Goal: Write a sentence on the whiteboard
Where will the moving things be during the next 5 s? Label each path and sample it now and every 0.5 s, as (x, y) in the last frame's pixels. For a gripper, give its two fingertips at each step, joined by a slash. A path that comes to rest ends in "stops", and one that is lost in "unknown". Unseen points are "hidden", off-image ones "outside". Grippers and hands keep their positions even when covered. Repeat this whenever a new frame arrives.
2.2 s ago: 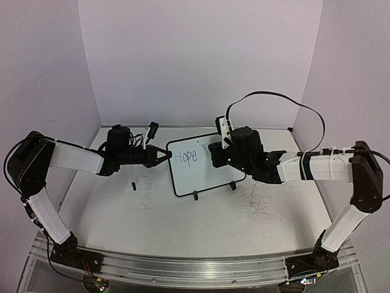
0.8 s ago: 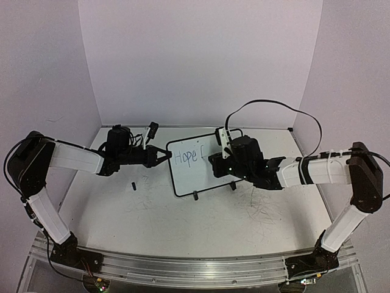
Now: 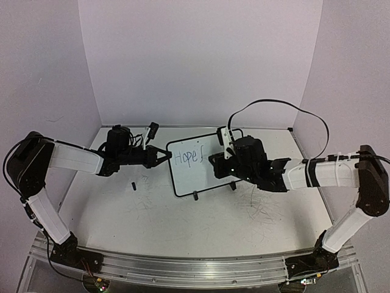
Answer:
white marker pen: (210, 159) (210, 157) (210, 154) (212, 152) (215, 151) (213, 153) stops
right gripper: (209, 157)/(209, 160) (209, 155)/(209, 158) (209, 153)/(209, 156) (211, 151)/(211, 154) (216, 149)/(215, 152) (213, 152)/(213, 155) stops

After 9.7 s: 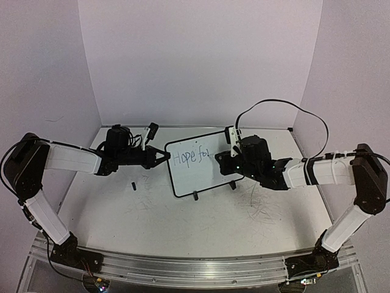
white marker pen: (216, 156) (217, 153) (217, 150) (218, 148) (220, 146) (221, 145) (222, 147) (222, 152) (222, 154) (222, 153) (222, 150)
right gripper: (216, 154)/(216, 157) (216, 152)/(216, 155) (216, 149)/(216, 152) (218, 147)/(217, 150) (219, 145)/(219, 148) (221, 144)/(221, 147) (221, 146)/(221, 149) (221, 151)/(221, 154) (221, 153)/(221, 156) (221, 152)/(221, 155) (221, 148)/(221, 151)

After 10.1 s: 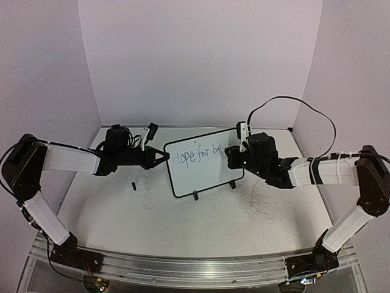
white marker pen: (226, 150) (226, 151) (229, 151) (231, 147) (230, 144) (229, 145) (230, 150) (232, 150) (229, 147) (230, 146) (236, 142)
right gripper: (225, 148)/(225, 151) (225, 150)/(225, 153) (227, 150)/(227, 153) (231, 145)/(230, 149) (229, 143)/(229, 146) (229, 144)/(228, 147) (229, 149)/(229, 152) (231, 149)/(231, 152) (229, 146)/(229, 149) (229, 145)/(228, 148) (235, 141)/(234, 144)

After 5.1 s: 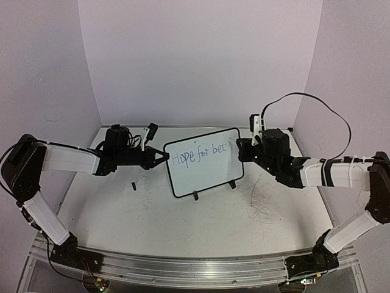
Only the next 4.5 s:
white marker pen: (238, 141) (233, 143) (233, 143) (234, 144) (234, 149) (235, 150) (234, 148) (232, 146) (235, 145) (238, 144)
right gripper: (237, 139)/(236, 142) (233, 142)/(233, 145) (232, 142)/(232, 145) (232, 143)/(232, 146) (233, 147)/(233, 151) (234, 149)/(234, 152) (234, 147)/(233, 150) (232, 144)/(231, 147) (234, 143)/(234, 146) (238, 142)/(237, 145)

